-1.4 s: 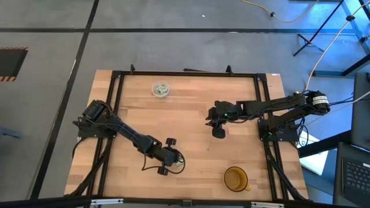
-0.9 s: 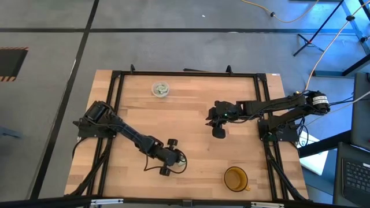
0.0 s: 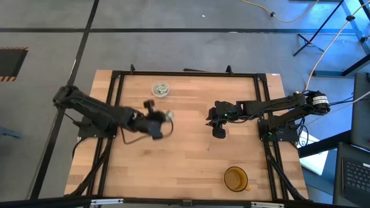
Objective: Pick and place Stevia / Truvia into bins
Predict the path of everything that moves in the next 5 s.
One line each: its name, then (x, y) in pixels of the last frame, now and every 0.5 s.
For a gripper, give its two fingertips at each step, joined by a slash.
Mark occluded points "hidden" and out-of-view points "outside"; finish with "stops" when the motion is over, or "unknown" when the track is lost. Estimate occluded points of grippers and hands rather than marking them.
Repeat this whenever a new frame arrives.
green and white sweetener packet: (169, 116) (164, 95) (162, 87) stops
robot's left gripper: (165, 117)/(165, 117) (159, 93)/(159, 93) (158, 89)/(158, 89) (158, 89)/(159, 90) (158, 83)/(160, 85) (152, 90)/(154, 92) (147, 92)/(148, 95) (144, 94)/(145, 97) stops
robot's right gripper: (206, 125)/(206, 120) (206, 125)/(206, 120) (206, 125)/(206, 120) (206, 125)/(206, 120) (211, 122)/(211, 117) (223, 115)/(223, 110) (228, 115)/(228, 110) (231, 112)/(231, 108) (233, 111)/(234, 107) stops

